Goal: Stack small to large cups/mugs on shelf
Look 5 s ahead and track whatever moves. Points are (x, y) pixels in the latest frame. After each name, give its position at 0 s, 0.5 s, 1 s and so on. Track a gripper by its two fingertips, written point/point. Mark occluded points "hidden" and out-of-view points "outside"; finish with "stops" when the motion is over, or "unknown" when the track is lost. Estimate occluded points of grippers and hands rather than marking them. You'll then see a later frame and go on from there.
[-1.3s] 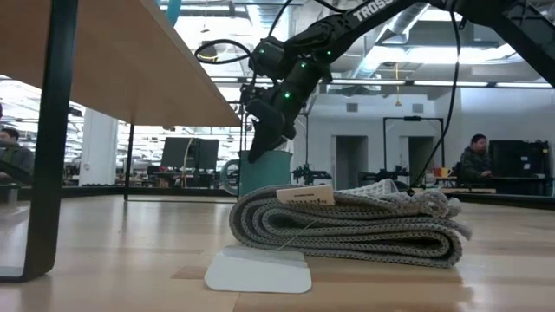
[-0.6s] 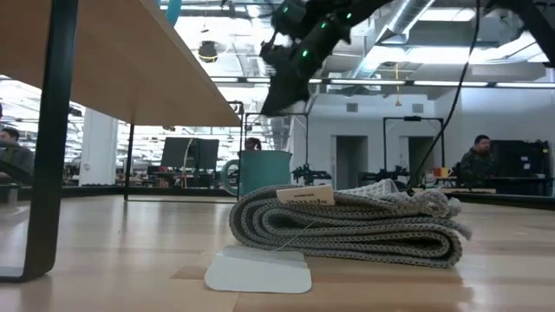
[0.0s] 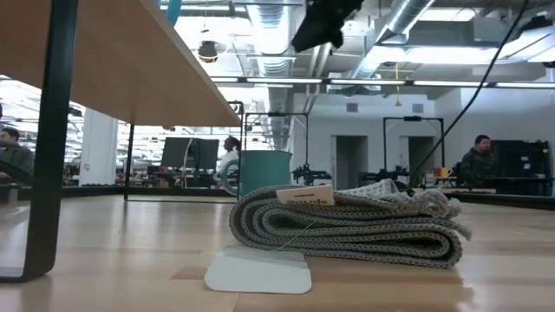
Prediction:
robot's left gripper: (121, 48)/(116, 36) (122, 49)/(117, 37) (124, 56)/(123, 47) (124, 56)/(124, 46) (128, 25)/(126, 14) (160, 6)/outside (175, 20)/(175, 15) (196, 37)/(197, 34) (213, 66)/(216, 62) (237, 78)/(239, 74) (251, 97)/(254, 94)
robot's right gripper: (290, 46)/(293, 51) (333, 51)/(336, 57) (363, 57)/(366, 63) (377, 54)/(380, 61) (372, 56)/(375, 63) (367, 57)/(370, 65) (366, 55)/(369, 63) (366, 54)/(368, 62) (366, 56)/(368, 63) stops

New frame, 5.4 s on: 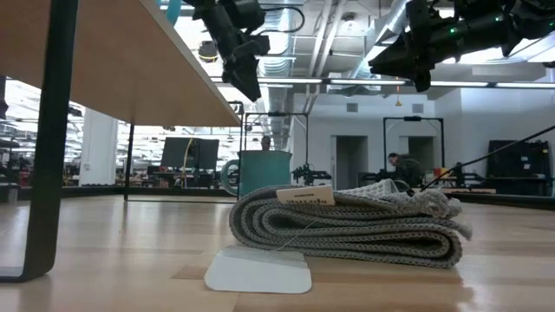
teal green mug: (262, 178) (262, 178) (262, 178) (262, 178) (262, 178) (262, 178) (262, 177) (262, 176) (262, 173) (263, 164) (264, 156)
robot's left gripper: (254, 98)/(258, 95) (257, 127)/(262, 125) (257, 128)/(263, 126) (251, 153)/(258, 153) (249, 154)/(255, 155) (251, 154)/(254, 154) (250, 165)/(253, 165) (251, 171)/(255, 171) (257, 169)/(258, 169) (259, 167)/(259, 167) (261, 149)/(261, 149)
robot's right gripper: (367, 63)/(369, 71) (367, 63)/(369, 71) (367, 63)/(369, 71) (366, 57)/(368, 65) (366, 54)/(367, 62) (365, 51)/(366, 60) (365, 51)/(366, 60) (365, 52)/(367, 61) (365, 53)/(367, 61) (365, 53)/(367, 62) (366, 58)/(368, 66)

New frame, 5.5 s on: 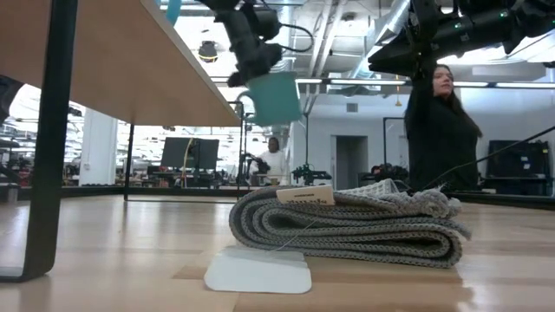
teal green mug: (272, 100) (253, 42) (237, 16) (236, 3) (234, 9) (212, 13) (193, 28) (189, 40) (186, 44) (184, 47) (185, 49)
robot's left gripper: (266, 98)/(266, 98) (241, 50)/(242, 49) (208, 10)/(209, 9) outside (209, 12)/(210, 11) outside (141, 10)/(143, 10) (146, 28)/(147, 28) (147, 41)/(148, 41) (137, 48)/(139, 48) (140, 54)/(144, 55)
robot's right gripper: (367, 60)/(368, 68) (367, 60)/(368, 68) (367, 59)/(368, 68) (371, 67)/(372, 76) (378, 80)/(378, 88) (383, 87)/(382, 94) (382, 85)/(381, 92) stops

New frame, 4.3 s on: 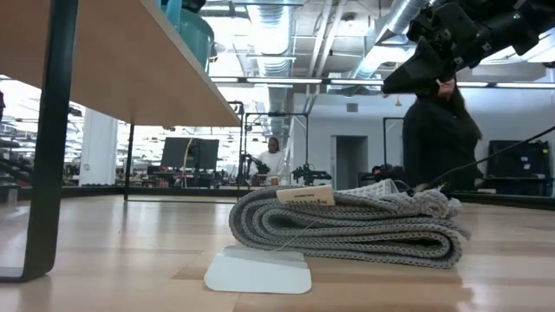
teal green mug: (184, 46) (184, 48) (185, 50) (185, 52) (185, 52) (187, 54) stops
robot's left gripper: (136, 48)/(138, 48) (141, 54)/(142, 55) (140, 54)/(144, 55) (137, 53)/(149, 55) (130, 45)/(143, 47) (142, 38)/(154, 37) (136, 27)/(148, 25) (147, 1)/outside outside (112, 14)/(117, 9) (113, 33)/(118, 29)
robot's right gripper: (383, 83)/(381, 90) (383, 81)/(381, 89) (383, 81)/(381, 89) (383, 81)/(381, 89) (383, 81)/(381, 89) (383, 81)/(381, 89) (384, 80)/(381, 88) (372, 2)/(365, 16) (285, 6)/(283, 17) (232, 42)/(234, 52) (229, 43)/(230, 53)

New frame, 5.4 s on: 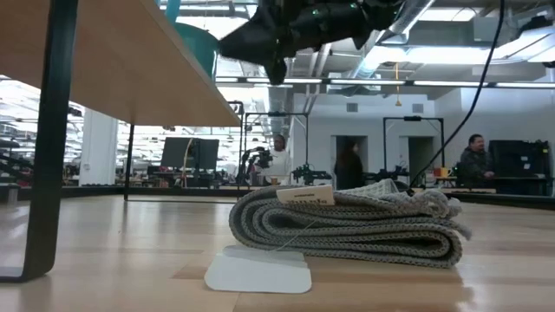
teal green mug: (188, 57) (186, 57) (185, 59) (183, 61) (183, 61) (182, 61) (178, 62) (174, 64) stops
robot's right gripper: (219, 38)/(220, 48) (206, 50)/(208, 60) (209, 55)/(211, 64) (211, 55)/(213, 63) (214, 58)/(216, 65) (208, 49)/(208, 58) (192, 48)/(193, 57) (197, 61)/(199, 67) (206, 68)/(209, 73) (203, 63)/(206, 70) (223, 68)/(223, 70)

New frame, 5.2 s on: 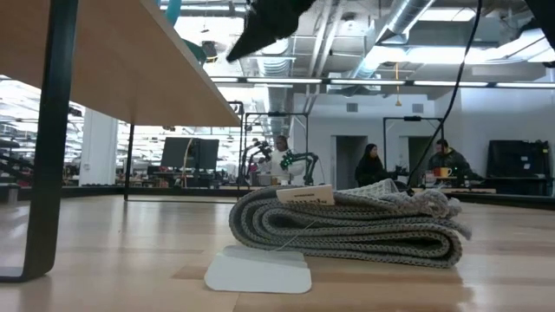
teal green mug: (174, 67) (174, 67) (174, 67) (174, 67) (174, 67) (179, 68) (183, 67) (186, 64) (187, 63) stops
robot's right gripper: (228, 60)/(227, 60) (220, 37)/(217, 34) (209, 31)/(206, 26) (204, 46)/(200, 39) (197, 55)/(193, 48) (196, 54)/(196, 53) (200, 48)/(199, 47) (201, 44)/(200, 43) (205, 46)/(205, 45) (205, 41)/(203, 39) (203, 38)/(200, 34)

